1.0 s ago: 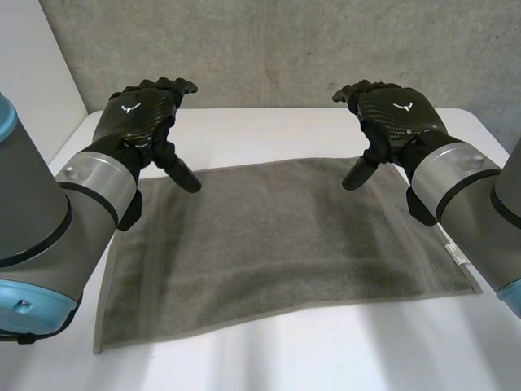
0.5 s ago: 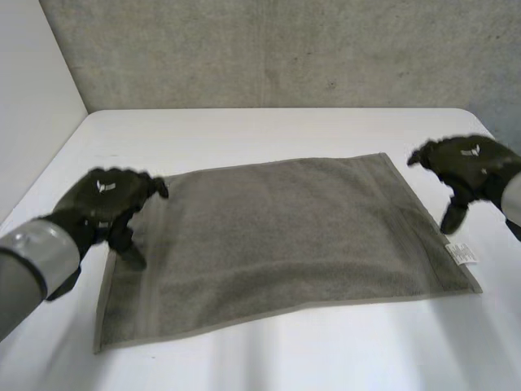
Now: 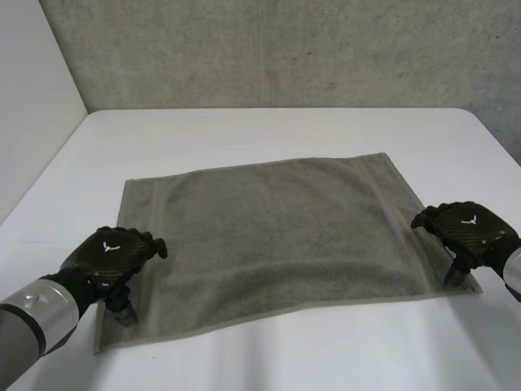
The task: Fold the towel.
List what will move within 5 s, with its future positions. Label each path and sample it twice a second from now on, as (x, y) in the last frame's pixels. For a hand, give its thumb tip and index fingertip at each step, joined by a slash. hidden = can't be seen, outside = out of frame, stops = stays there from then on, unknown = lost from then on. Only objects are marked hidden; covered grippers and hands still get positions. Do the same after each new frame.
gray towel: (271, 240) (271, 240) (271, 240) (271, 240) (271, 240) (269, 237) (268, 234) (267, 233) (267, 232) (268, 230) (270, 225)
left robot hand: (129, 322)/(164, 255) (133, 317)/(164, 251) (132, 317)/(162, 251) (130, 315)/(160, 249) (131, 317)/(160, 252) (134, 323)/(160, 265) (136, 329)/(160, 278) (137, 332)/(160, 284) (136, 333)/(161, 285) (138, 321)/(157, 285) (139, 295)/(150, 276)
right robot hand: (449, 285)/(413, 226) (440, 288)/(414, 243) (461, 283)/(434, 239) (466, 290)/(439, 248) (465, 283)/(446, 244) (464, 257)/(451, 230) (463, 230)/(457, 215) (461, 221)/(457, 211) (458, 224)/(453, 213) (456, 227)/(450, 215) (460, 222)/(455, 210)

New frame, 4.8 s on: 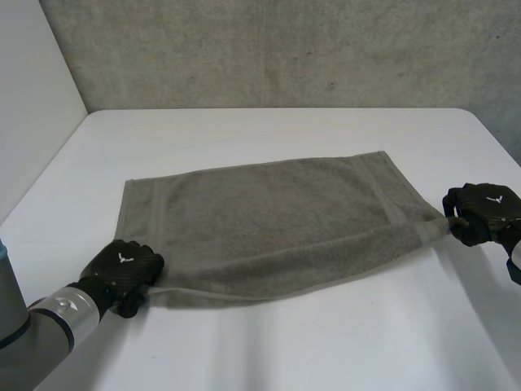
gray towel: (269, 227) (271, 222) (279, 222) (287, 221) (289, 209) (291, 211) (307, 210) (322, 210) (313, 214) (310, 214) (301, 214)
left robot hand: (140, 302)/(151, 283) (137, 283)/(149, 266) (143, 233)/(155, 219) (149, 183)/(160, 173) (155, 181)/(164, 160) (164, 188)/(171, 129) (164, 194)/(172, 131) (164, 199)/(173, 134) (165, 207)/(176, 139) (176, 211)/(189, 142) (186, 210)/(201, 140)
right robot hand: (455, 228)/(449, 217) (466, 212)/(462, 200) (448, 195)/(443, 183) (429, 178)/(423, 167) (430, 178)/(424, 166) (427, 163)/(422, 107) (396, 159)/(386, 115) (365, 154)/(350, 124) (281, 198)/(263, 178) (339, 202)/(324, 182) (357, 214)/(342, 193)

